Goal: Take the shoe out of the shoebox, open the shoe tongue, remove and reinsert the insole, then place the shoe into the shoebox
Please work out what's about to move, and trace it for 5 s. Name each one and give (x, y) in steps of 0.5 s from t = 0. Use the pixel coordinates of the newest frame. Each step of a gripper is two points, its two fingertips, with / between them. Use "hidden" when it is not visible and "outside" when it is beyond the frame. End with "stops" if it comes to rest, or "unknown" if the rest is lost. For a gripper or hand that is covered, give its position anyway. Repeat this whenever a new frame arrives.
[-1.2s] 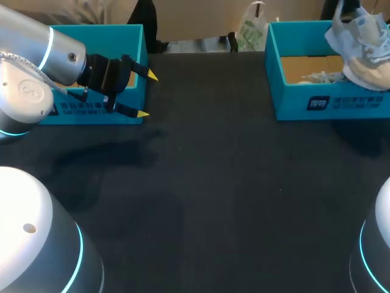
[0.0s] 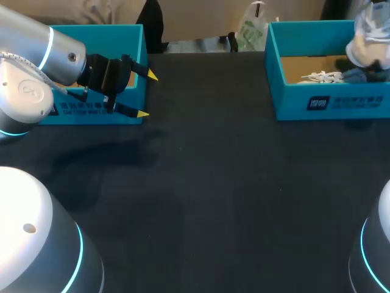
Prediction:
white and beige sneaker: (374, 34) (360, 32) (353, 28) (346, 25) (340, 23) (336, 32) (333, 43) (331, 51) (329, 57) stops
robot's right gripper: (381, 3)/(382, 0) (389, 6)/outside outside outside (387, 14)/outside (382, 25)/(386, 24) (378, 37)/(383, 36) (374, 45)/(379, 45) (372, 52)/(376, 51) (369, 58)/(373, 57) (368, 59)/(376, 58)

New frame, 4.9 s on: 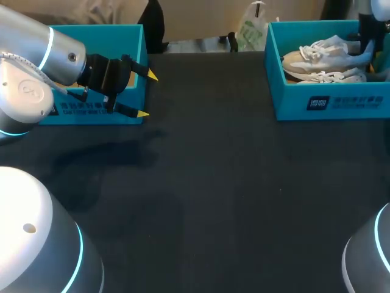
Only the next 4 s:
robot's left gripper: (155, 82)/(147, 113) (155, 82)/(147, 113) (155, 82)/(147, 113) (155, 82)/(147, 113) (153, 74)/(148, 104) (149, 60)/(153, 89) (139, 59)/(152, 83) (135, 61)/(152, 80) (119, 67)/(144, 77)
robot's right gripper: (368, 59)/(375, 58) (367, 57)/(383, 55) (361, 48)/(389, 45) (360, 39)/(385, 35) (353, 39)/(379, 35) (349, 45)/(379, 37) (352, 50)/(382, 40) (351, 60)/(380, 51) (349, 66)/(379, 59)

